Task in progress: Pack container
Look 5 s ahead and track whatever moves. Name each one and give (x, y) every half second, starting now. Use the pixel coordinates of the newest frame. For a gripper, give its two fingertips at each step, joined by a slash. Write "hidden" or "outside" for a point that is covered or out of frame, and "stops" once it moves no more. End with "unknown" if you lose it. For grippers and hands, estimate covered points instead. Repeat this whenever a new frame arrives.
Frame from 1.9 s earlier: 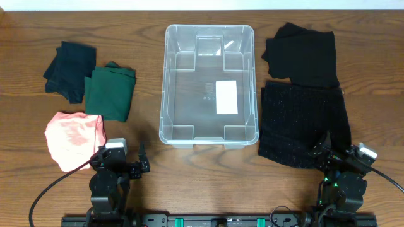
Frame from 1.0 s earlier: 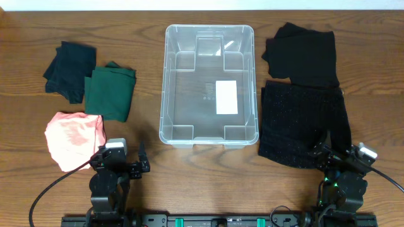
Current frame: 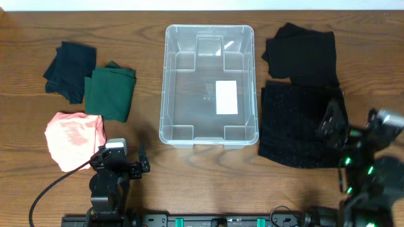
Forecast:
black speckled knit garment: (304, 125) (304, 125) (304, 125) (304, 125) (304, 125) (303, 125) (300, 127) (304, 121) (337, 79) (292, 42) (235, 36)
plain black folded shirt: (302, 55) (302, 55) (302, 55) (302, 55) (302, 55) (302, 55) (302, 55) (302, 55) (311, 53) (318, 52) (318, 52)
robot's right gripper: (333, 98)/(371, 108) (346, 78)/(376, 94) (360, 99)/(386, 114) (332, 113)/(353, 124) (325, 113)/(341, 124) (319, 116)/(332, 130) (319, 126)/(325, 132) (325, 123)/(327, 124) (358, 73)/(359, 74) (317, 14)/(318, 13) (233, 30)/(234, 29)

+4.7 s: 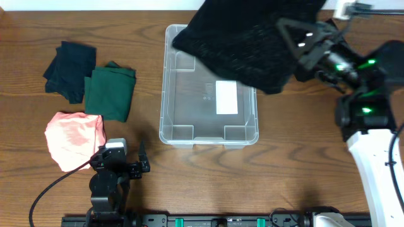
black speckled knit garment: (249, 35) (225, 38) (201, 40) (182, 59) (198, 78) (206, 77) (208, 76) (210, 80) (209, 82) stops
robot's right gripper: (279, 19)/(281, 18) (223, 36)/(225, 36) (213, 39)/(214, 39) (202, 49)/(202, 49) (214, 66)/(215, 67) (208, 67)/(226, 62) (215, 52)/(236, 43) (234, 49)/(243, 47) (222, 55)/(222, 55) (229, 69)/(229, 69) (223, 68)/(223, 68)

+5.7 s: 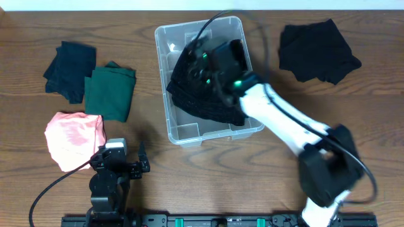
robot's right gripper: (188, 72)/(188, 72) (179, 108)/(179, 108) (201, 44)/(201, 44) (230, 53)/(230, 53) (229, 72)/(229, 72) (221, 48)/(221, 48) (241, 45)/(241, 45) (239, 58)/(239, 58) (220, 43)/(220, 43) (226, 51)/(226, 51) (223, 60)/(223, 60)

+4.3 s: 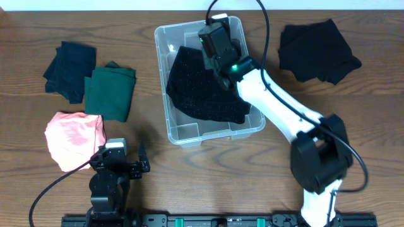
robot's right gripper: (221, 44)/(221, 44) (226, 59)/(226, 59) (215, 60)/(215, 60) (185, 85)/(185, 85) (177, 117)/(177, 117) (173, 93)/(173, 93) (172, 90)/(172, 90) (174, 96)/(174, 96) (226, 27)/(257, 17) (338, 30)/(366, 44) (346, 47)/(369, 60)

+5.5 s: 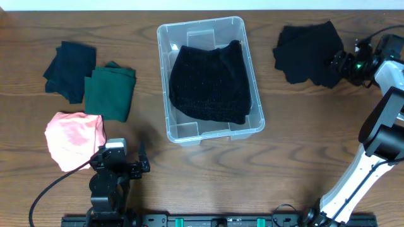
plain black folded shirt: (311, 54) (306, 59) (306, 59) (306, 59) (297, 57) (289, 55) (287, 55) (285, 55) (286, 54) (297, 44) (298, 18)
robot's right gripper: (326, 64)/(341, 74) (322, 61)/(341, 74) (345, 57)/(367, 70) (334, 64)/(355, 76) (323, 61)/(338, 73) (304, 59)/(319, 70) (298, 61)/(312, 70) (303, 67)/(305, 69) (302, 63)/(304, 64) (311, 37)/(312, 38) (318, 3)/(319, 4)

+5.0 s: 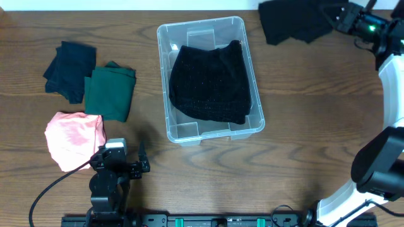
plain black folded shirt: (298, 18) (248, 25) (198, 31) (191, 36) (191, 46) (199, 59) (200, 63) (201, 65) (203, 69) (205, 73) (205, 73)
robot's right gripper: (318, 3)/(319, 4) (244, 4)/(245, 3) (196, 30)/(197, 29) (198, 36)/(200, 35) (194, 23)/(196, 22) (204, 54)/(205, 54) (197, 64)/(208, 57) (210, 47)/(227, 36) (217, 67)/(217, 67) (229, 76)/(229, 76) (205, 48)/(205, 48)

